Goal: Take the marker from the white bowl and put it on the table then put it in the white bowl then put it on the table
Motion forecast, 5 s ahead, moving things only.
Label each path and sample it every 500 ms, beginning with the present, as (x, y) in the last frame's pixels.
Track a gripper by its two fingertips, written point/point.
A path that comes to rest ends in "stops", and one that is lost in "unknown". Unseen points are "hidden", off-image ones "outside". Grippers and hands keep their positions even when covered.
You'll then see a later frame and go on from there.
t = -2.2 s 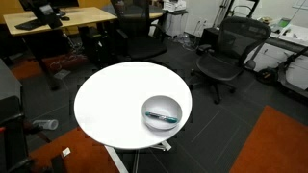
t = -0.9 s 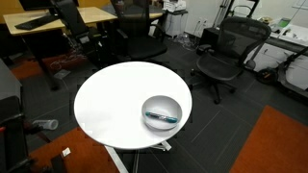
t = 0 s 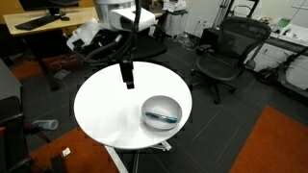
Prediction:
teal and black marker: (161, 117) (161, 117) (161, 117) (161, 117) (161, 117) (162, 117) (164, 114) (167, 103) (164, 80) (147, 61) (134, 60)
gripper: (131, 87)/(130, 71) (147, 100)/(148, 83) (157, 113)/(160, 96) (163, 119)/(165, 103) (163, 123)/(166, 107) (162, 123)/(164, 113) (162, 120)/(163, 117) (169, 109)/(169, 106) (168, 82)/(167, 79) (149, 60)/(147, 58) (136, 60)/(135, 58)

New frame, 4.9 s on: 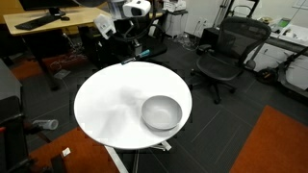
teal and black marker: (135, 57) (131, 67) (132, 76) (134, 83) (134, 84) stops
gripper: (138, 59)/(137, 57) (132, 69)/(131, 67) (134, 77)/(133, 75) (138, 81)/(136, 78) (143, 78)/(136, 71) (148, 65)/(137, 58) (149, 56)/(135, 50) (142, 56)/(129, 50) (136, 63)/(123, 57) (131, 71)/(119, 64) (131, 77)/(121, 70)

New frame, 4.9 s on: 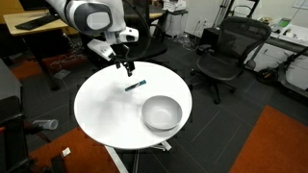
teal and black marker: (136, 86) (135, 85) (134, 84) (135, 85) (134, 84) (136, 84) (146, 78) (156, 79) (159, 88) (162, 97) (161, 110)
gripper: (130, 75)/(119, 68) (135, 81)/(125, 74) (139, 84)/(129, 77) (141, 85)/(132, 78) (140, 86)/(135, 82) (140, 84)/(138, 83) (150, 78)/(148, 77) (160, 80)/(159, 78) (163, 91)/(163, 88) (166, 101)/(166, 98) (165, 106)/(167, 96)

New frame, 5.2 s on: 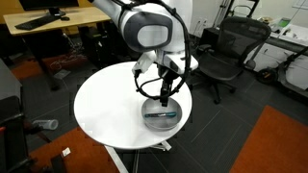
teal and black marker: (160, 115) (160, 115) (160, 115) (160, 115) (160, 115) (160, 115) (160, 115) (160, 115) (160, 115) (161, 115) (164, 109)
gripper: (165, 106)/(168, 93) (166, 98)/(169, 82) (165, 92)/(165, 76) (162, 94)/(160, 78) (160, 106)/(158, 90) (163, 112)/(161, 96) (165, 117)/(162, 101) (167, 121)/(164, 105) (166, 123)/(164, 110) (166, 120)/(166, 117) (170, 114)/(169, 111)

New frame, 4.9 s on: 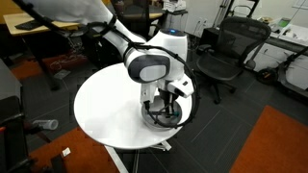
teal and black marker: (163, 113) (167, 97) (158, 75) (132, 66) (118, 66) (117, 74) (121, 82) (123, 91) (125, 94) stops
gripper: (168, 117)/(168, 114) (174, 101)/(173, 98) (165, 78)/(163, 75) (137, 64)/(135, 62) (124, 65)/(122, 63) (123, 75)/(121, 73) (127, 82)/(125, 81) (129, 87)/(127, 85) (134, 85)/(126, 79) (139, 75)/(129, 67) (140, 66)/(128, 59)

